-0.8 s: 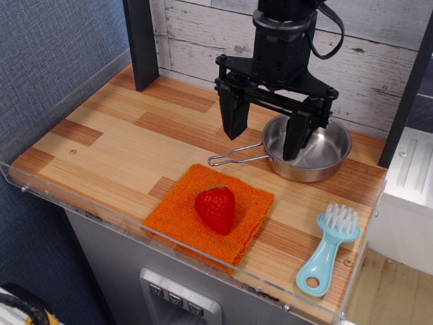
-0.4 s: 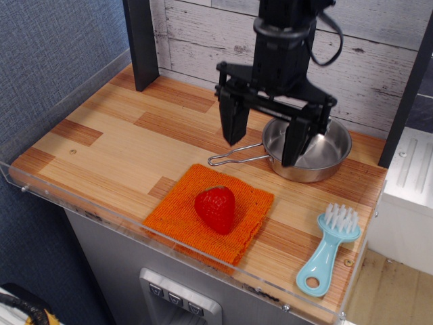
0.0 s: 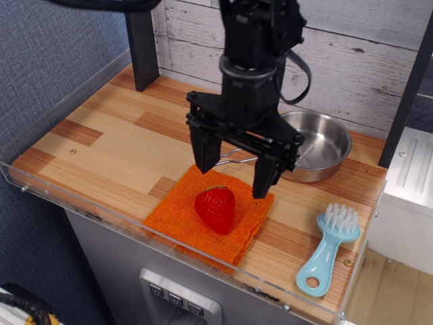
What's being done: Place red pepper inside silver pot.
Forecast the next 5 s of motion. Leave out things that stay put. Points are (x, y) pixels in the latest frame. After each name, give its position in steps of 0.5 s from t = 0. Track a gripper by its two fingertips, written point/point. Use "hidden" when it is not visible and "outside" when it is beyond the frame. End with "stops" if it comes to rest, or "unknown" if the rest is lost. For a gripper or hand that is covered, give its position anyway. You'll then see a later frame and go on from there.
red toy strawberry: (216, 209) (216, 209) (215, 210) (213, 212) (232, 175) (262, 133) (300, 127) (306, 148) (305, 154) stops
black robot gripper: (205, 172)/(259, 198) (192, 182)/(242, 207) (186, 193)/(231, 216) (188, 204)/(227, 224) (208, 169)/(245, 188) (238, 126)/(273, 145) (278, 118)/(310, 138) (285, 141)/(316, 161) (279, 116)/(318, 140) (265, 98)/(312, 123) (232, 128)/(286, 146)

